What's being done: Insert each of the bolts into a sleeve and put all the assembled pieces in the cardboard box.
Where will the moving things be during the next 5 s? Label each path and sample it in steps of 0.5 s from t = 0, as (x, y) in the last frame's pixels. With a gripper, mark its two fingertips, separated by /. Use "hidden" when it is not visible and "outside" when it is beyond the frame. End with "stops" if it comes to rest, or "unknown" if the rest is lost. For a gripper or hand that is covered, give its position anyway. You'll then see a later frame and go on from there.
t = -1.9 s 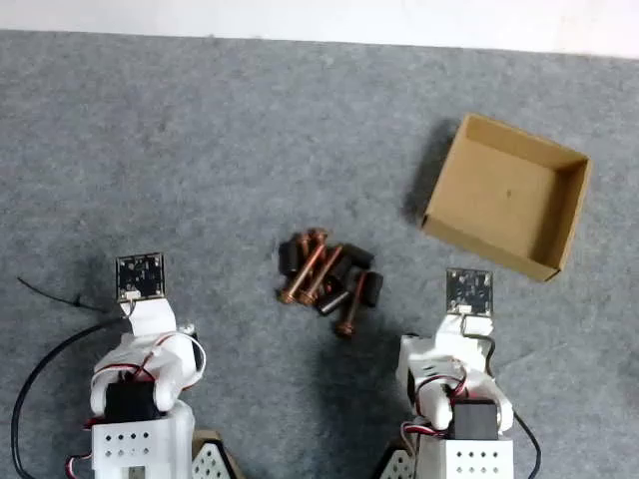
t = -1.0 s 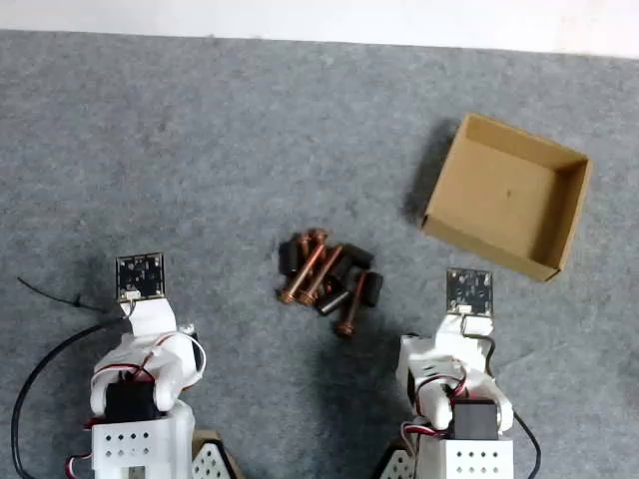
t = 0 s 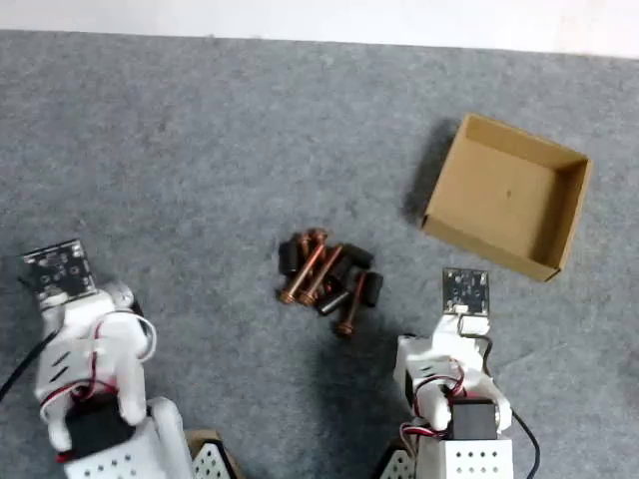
left gripper: (103, 296)/(114, 293) (144, 224)/(156, 224) (233, 236)/(245, 240) (254, 246)/(265, 251) (243, 244)/(255, 248) (231, 240)/(243, 243) (221, 237)/(234, 239) (221, 237)/(234, 239) (221, 237)/(234, 239) (242, 247)/(256, 252) (277, 263)/(292, 274)
right gripper: (411, 338)/(421, 339) (411, 338)/(421, 339) (411, 338)/(421, 339) (407, 306)/(438, 310) (391, 294)/(426, 299) (371, 290)/(406, 294) (357, 287)/(390, 290) (365, 287)/(391, 290) (369, 284)/(391, 286) (374, 278)/(394, 280) (380, 271)/(399, 273)

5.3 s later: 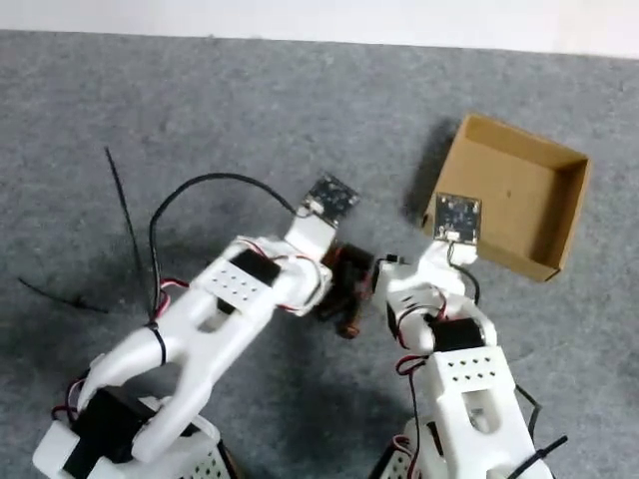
copper bolt: (321, 274) hidden hidden hidden hidden hidden (172, 249) stops
left gripper: (298, 272)/(315, 286) (304, 274)/(318, 285) (311, 275)/(321, 284) (292, 269)/(300, 277) (227, 272)/(231, 283) (187, 257)/(192, 270) (159, 239)/(174, 248) (152, 234)/(188, 217) (158, 249)/(176, 216) (161, 254)/(175, 221) (164, 258)/(174, 226)

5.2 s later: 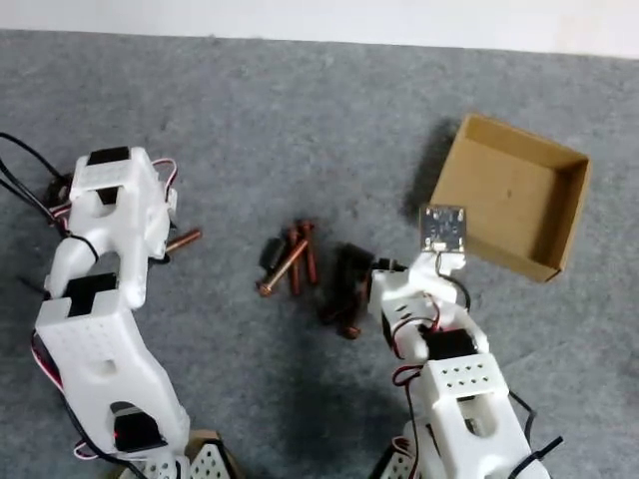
copper bolt: (172, 249) (162, 242) (176, 252) (210, 251) (225, 245) (231, 235) (247, 226) (262, 240) (270, 252) stops
black sleeve: hidden hidden hidden hidden hidden (315, 280) (303, 290) (303, 290) (305, 290) stops
left gripper: (165, 260)/(174, 228) (153, 251)/(157, 232) (163, 257)/(166, 243) (196, 251)/(202, 240) (210, 241)/(220, 231) (216, 227)/(227, 217) (232, 217)/(244, 206) (247, 230)/(259, 220) (257, 241)/(268, 232) (255, 245)/(267, 237) (259, 245)/(271, 236)
right gripper: (375, 265)/(393, 263) (375, 265)/(393, 263) (347, 279)/(365, 273) (335, 285)/(353, 277) (321, 280)/(339, 271) (302, 278)/(321, 267) (287, 286)/(306, 274) (287, 286)/(306, 274) (288, 286)/(308, 273) (289, 289)/(309, 274) (290, 292)/(310, 277)

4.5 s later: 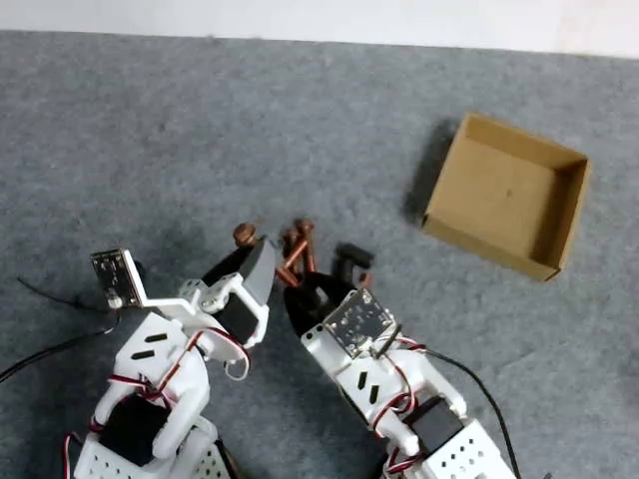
copper bolt: (268, 255) (271, 257) (273, 257) (273, 257) (269, 253) (273, 256) (288, 276) (322, 278) (370, 261) (450, 214) (498, 186)
black sleeve: (306, 292) (306, 295) (307, 296) (307, 296) (300, 299) (298, 299) (304, 300) (330, 287) (370, 261) hidden hidden
left gripper: (255, 245)/(267, 237) (259, 245)/(271, 236) (261, 244)/(273, 235) (261, 243)/(273, 235) (257, 238)/(269, 230) (261, 239)/(273, 232) (279, 263)/(292, 256) (256, 265)/(279, 247) (196, 244)/(238, 204) (193, 236)/(215, 223) (192, 231)/(202, 235)
right gripper: (289, 289)/(309, 274) (290, 292)/(310, 277) (291, 293)/(311, 278) (291, 294)/(311, 278) (285, 295)/(305, 282) (284, 295)/(304, 282) (292, 297)/(311, 282) (318, 282)/(338, 268) (357, 253)/(381, 242) (436, 213)/(458, 213) (481, 198)/(502, 208)

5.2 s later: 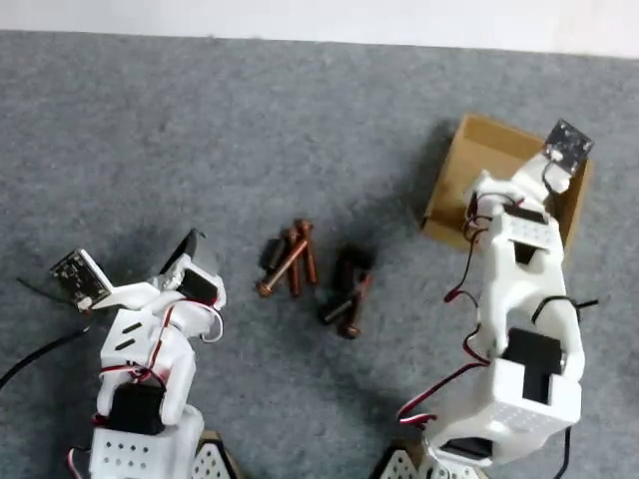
right gripper: (479, 207)/(501, 220) (423, 205)/(454, 211) (329, 276)/(356, 264) (330, 272)/(358, 261) (332, 268)/(360, 257) (333, 263)/(361, 253) (340, 257)/(360, 249) (341, 256)/(364, 246) (333, 268)/(356, 258) (335, 266)/(354, 257) (344, 258)/(363, 250)

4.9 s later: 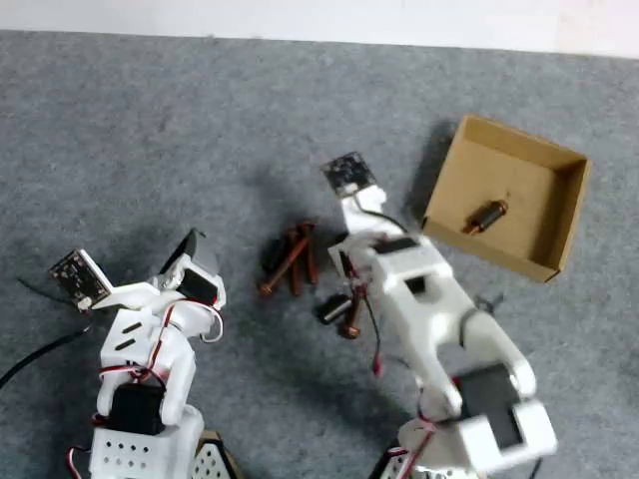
black sleeve: (273, 253) (273, 253) (273, 253) hidden hidden hidden hidden hidden (258, 242) (245, 242) (245, 242)
left gripper: (192, 231)/(202, 235) (206, 231)/(215, 235) (242, 244)/(253, 246) (263, 255)/(277, 257) (263, 259)/(281, 264) (263, 264)/(285, 270) (265, 270)/(285, 278) (270, 271)/(280, 275) (238, 253)/(249, 256) (193, 250)/(202, 257) (177, 249)/(180, 260)

